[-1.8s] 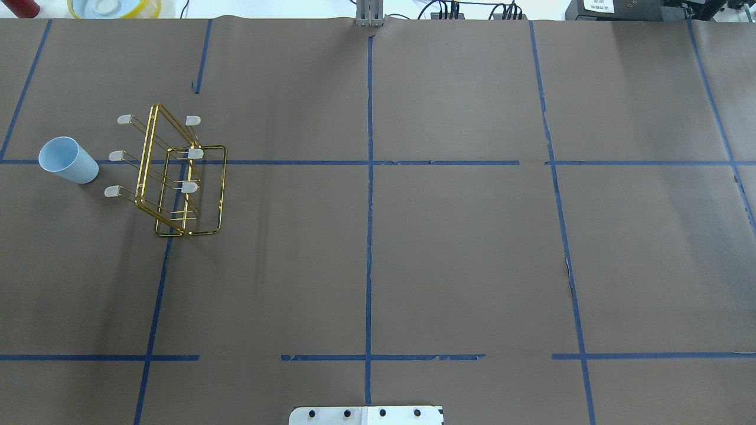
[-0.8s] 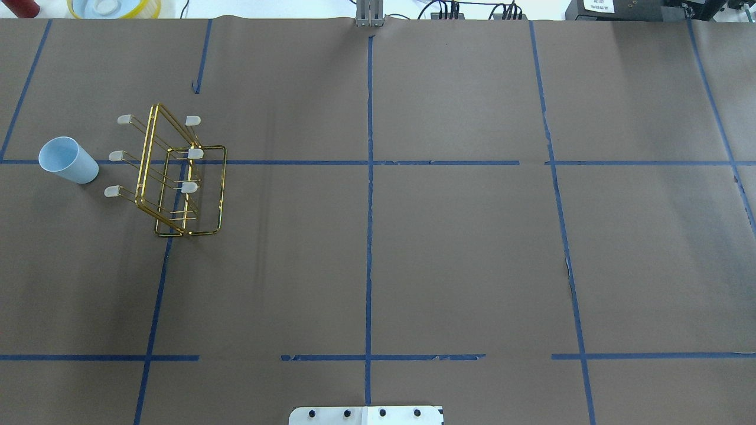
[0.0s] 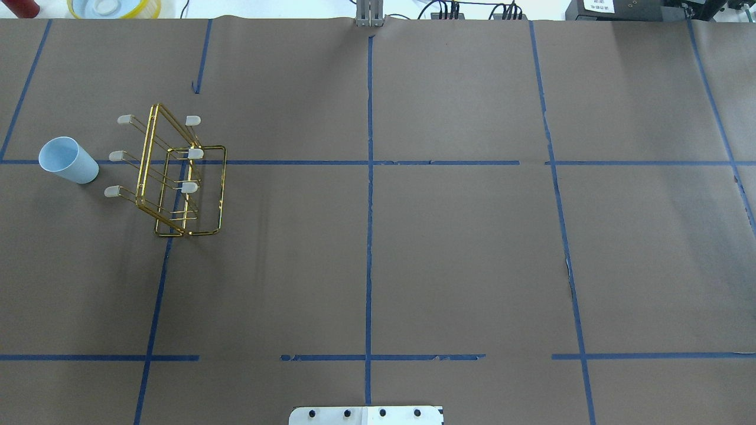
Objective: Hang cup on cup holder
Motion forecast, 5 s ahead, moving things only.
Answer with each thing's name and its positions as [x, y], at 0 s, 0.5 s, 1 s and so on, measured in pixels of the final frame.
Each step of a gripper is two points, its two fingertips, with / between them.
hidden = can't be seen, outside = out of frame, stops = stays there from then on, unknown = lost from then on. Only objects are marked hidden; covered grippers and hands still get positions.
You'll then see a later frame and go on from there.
robot's left gripper: outside outside/[12, 172] outside/[42, 178] [13, 177]/[62, 169] [28, 165]/[73, 156] [31, 155]/[76, 145] [43, 157]/[87, 147] [50, 161]/[94, 153] [50, 162]/[94, 153] [59, 164]/[102, 155] [57, 167]/[100, 158]

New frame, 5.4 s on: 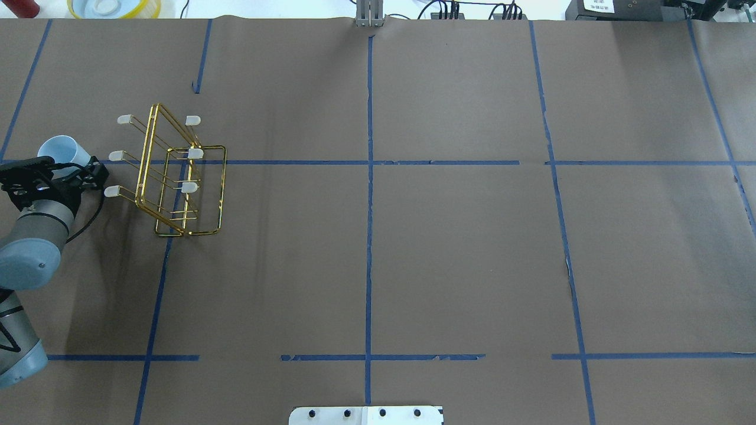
light blue cup: [67, 158] [64, 154] [46, 130] [20, 125] [8, 127] [9, 136] [16, 148] [14, 159] [12, 169] [21, 174] [42, 175]
robot's left gripper: [53, 166]/[96, 157] [60, 160]/[91, 154] [45, 134]/[78, 128] [16, 132]/[49, 127] [7, 131]/[25, 117] [18, 140]/[3, 112] [40, 156]/[5, 122] [45, 164]/outside [36, 165]/outside [33, 164]/outside [65, 161]/[22, 155]

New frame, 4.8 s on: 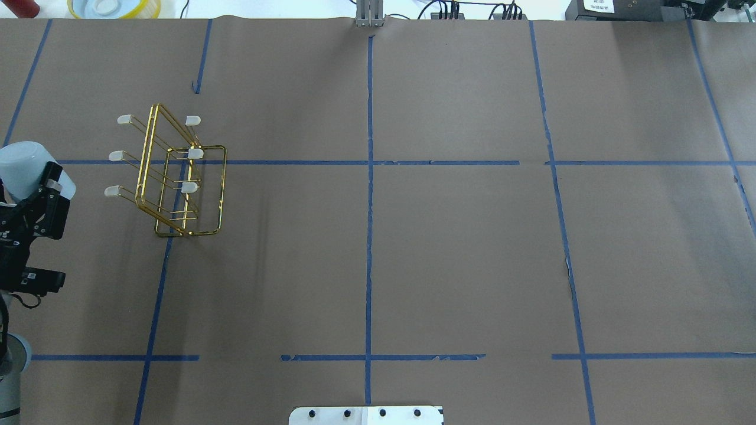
light blue cup: [34, 174] [58, 177] [70, 174] [80, 171] [89, 168] [96, 164] [103, 161] stops
robot's left gripper: [53, 161]/[10, 154] [79, 164]/[37, 158] [93, 166]/[52, 160] [99, 161]/[57, 155] [111, 149]/[70, 143] [116, 145]/[75, 138] [128, 146]/[88, 139] stops

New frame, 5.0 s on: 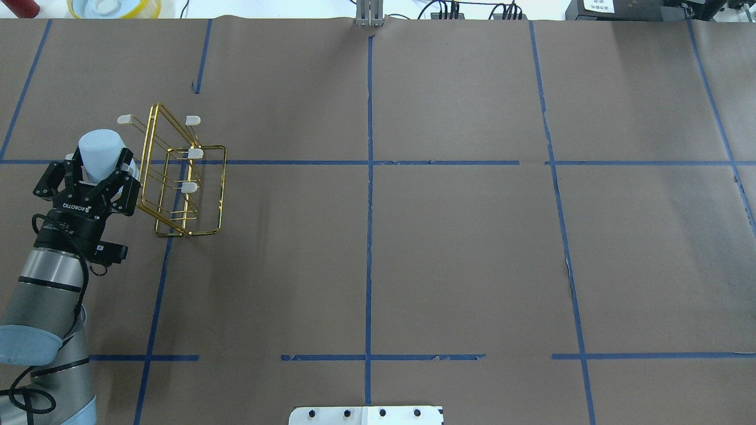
light blue cup: [108, 162] [103, 164] [126, 196] stops
robot's left gripper: [128, 147]/[90, 140] [125, 150]/[87, 142] [126, 153]/[83, 144] [130, 153]/[76, 141] [99, 139]/[35, 112] [60, 132]/outside [9, 117]/outside outside outside outside outside

